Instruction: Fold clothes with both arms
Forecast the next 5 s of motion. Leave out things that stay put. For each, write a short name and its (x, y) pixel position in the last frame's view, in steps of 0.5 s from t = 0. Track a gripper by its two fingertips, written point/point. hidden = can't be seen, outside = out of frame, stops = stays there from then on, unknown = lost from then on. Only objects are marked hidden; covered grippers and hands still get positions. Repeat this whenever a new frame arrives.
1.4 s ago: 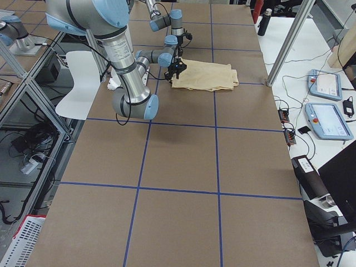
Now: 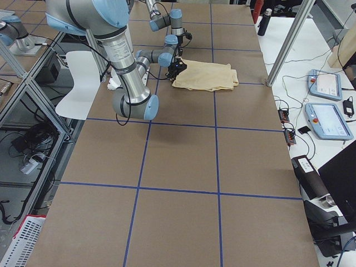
pale yellow shirt: (204, 76) (201, 76) (196, 75) (193, 75) (196, 74) (199, 73) (201, 72) stops
robot's left gripper: (179, 62)/(179, 62) (172, 61)/(172, 61) (162, 62)/(162, 62) (161, 61)/(161, 61) (172, 54)/(172, 54) (188, 50)/(188, 50) (199, 51)/(199, 51) (202, 51)/(203, 51) (204, 54)/(204, 54) (205, 54)/(205, 54) (206, 49)/(209, 52)
robot's right gripper: (174, 81)/(174, 81) (171, 82)/(170, 82) (164, 82)/(164, 82) (169, 78)/(168, 78) (181, 71)/(181, 71) (193, 67)/(193, 67) (205, 64)/(205, 64) (213, 70)/(213, 70) (214, 69)/(214, 70) (214, 69)/(214, 70) (219, 66)/(215, 72)

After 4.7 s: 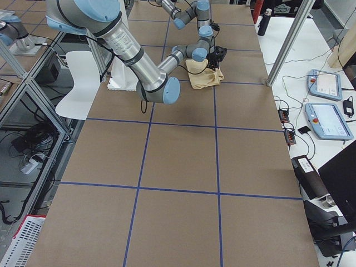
robot's left gripper: (205, 53)/(206, 54) (206, 46)/(211, 50) (205, 40)/(208, 43) (205, 37)/(207, 41) (206, 35)/(209, 39) (208, 35)/(210, 39) (209, 34)/(211, 38) (212, 29)/(214, 33) (213, 21)/(212, 25) (215, 7)/(213, 12) outside/(216, 3)
robot's right gripper: (215, 69)/(215, 70) (219, 63)/(214, 72) (213, 63)/(210, 72) (209, 71)/(212, 79) (211, 71)/(215, 79) (215, 72)/(218, 79) (217, 70)/(221, 77) (219, 65)/(223, 72) (219, 74)/(221, 83) (216, 96)/(220, 107) (213, 123)/(220, 136)

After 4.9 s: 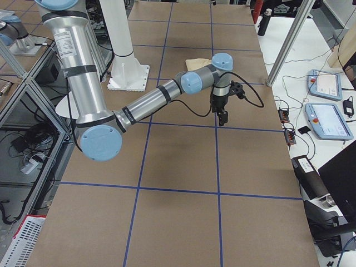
robot's left gripper: outside/(215, 4) outside/(214, 0) outside/(212, 2) outside outside outside stops
robot's right gripper: (213, 120)/(221, 133) (202, 146)/(210, 163) (197, 158)/(202, 176) (193, 164)/(197, 182) (191, 166)/(194, 185) (190, 168)/(190, 187) (192, 176)/(192, 196) (195, 174)/(194, 193) stops

